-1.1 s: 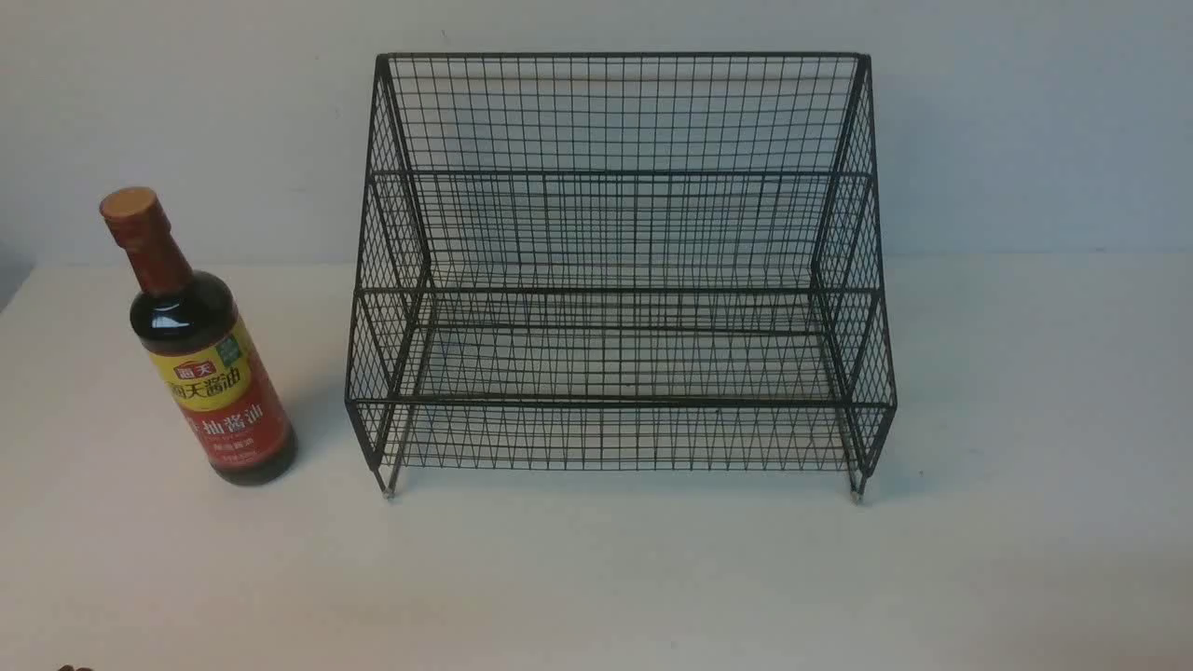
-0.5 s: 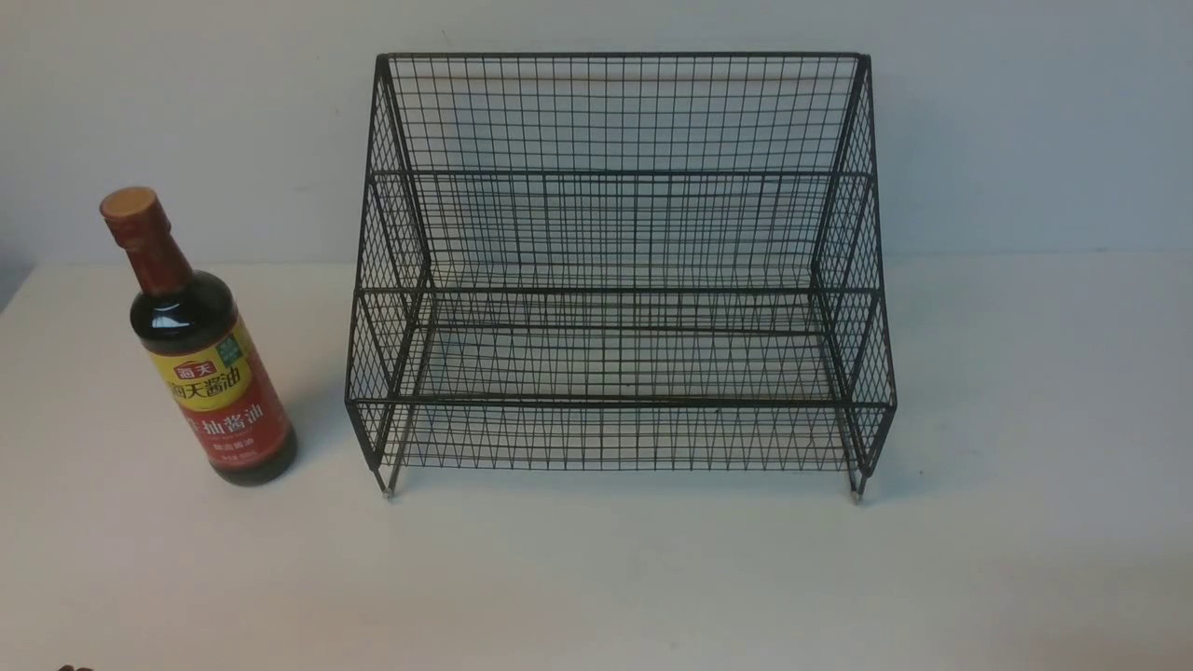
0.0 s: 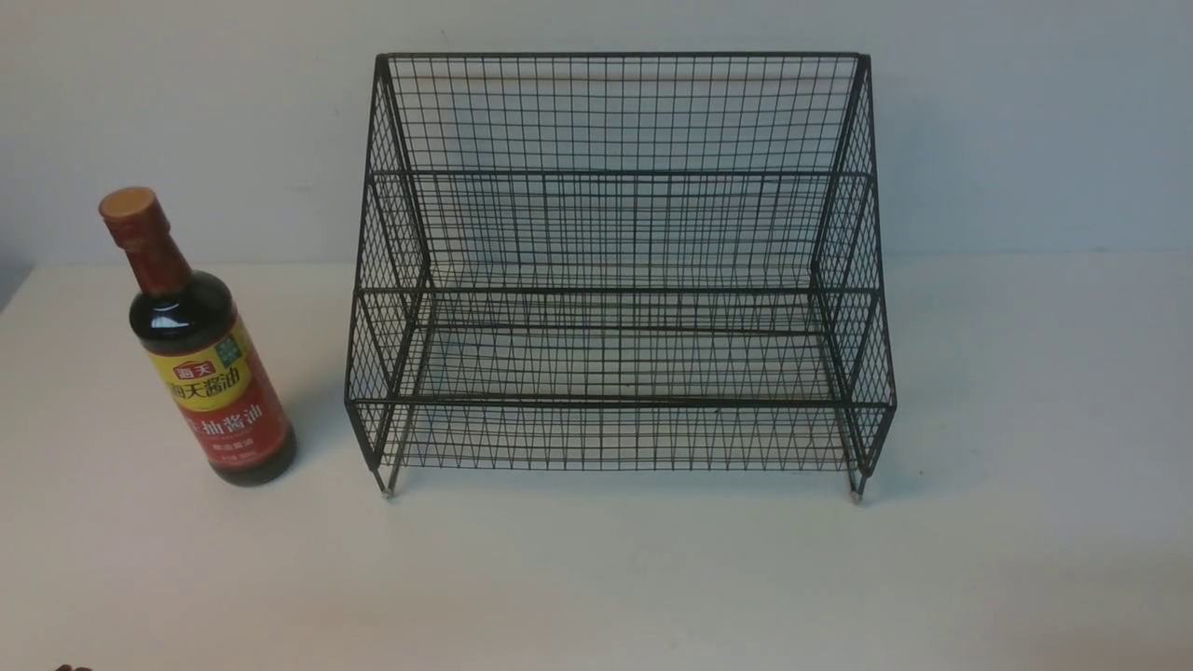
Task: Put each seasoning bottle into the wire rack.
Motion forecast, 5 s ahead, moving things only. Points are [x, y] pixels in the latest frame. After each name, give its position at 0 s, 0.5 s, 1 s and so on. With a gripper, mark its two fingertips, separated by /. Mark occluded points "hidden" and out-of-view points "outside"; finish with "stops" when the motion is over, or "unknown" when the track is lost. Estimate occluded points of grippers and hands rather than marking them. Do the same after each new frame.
soy sauce bottle: [201, 349] [201, 349] [201, 349] [201, 349] [201, 349] [201, 349] [201, 349] [191, 344] [190, 277] [305, 180] [467, 237]
robot's left gripper: outside outside outside [61, 115]/[130, 114] [5, 102]/[95, 89] [83, 154]/[165, 148] [131, 230]/[204, 223] [174, 235]/[216, 235] [80, 96]/[132, 97] outside [480, 69]/[523, 78]

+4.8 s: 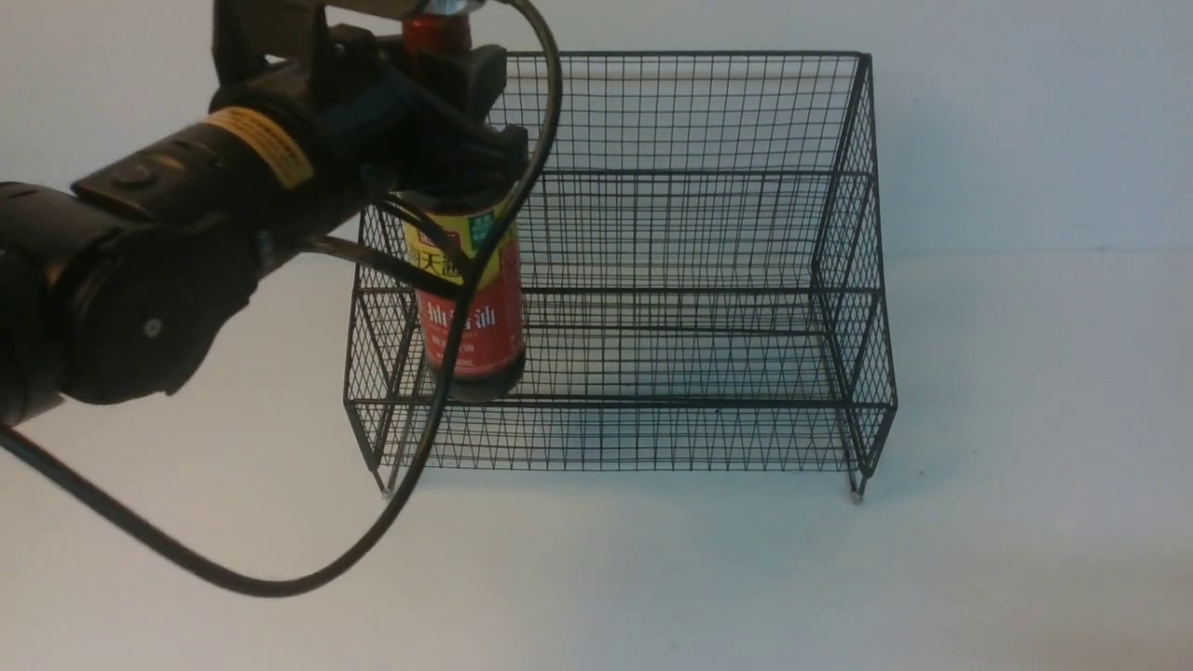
soy sauce bottle: [464, 220] [474, 270] [472, 309] stops
robot's left gripper: [457, 49]/[502, 58] [484, 134]/[526, 144] [477, 201]/[517, 211] [475, 190]/[529, 203] [475, 184]/[536, 198] [294, 58]/[354, 74] outside outside outside outside outside

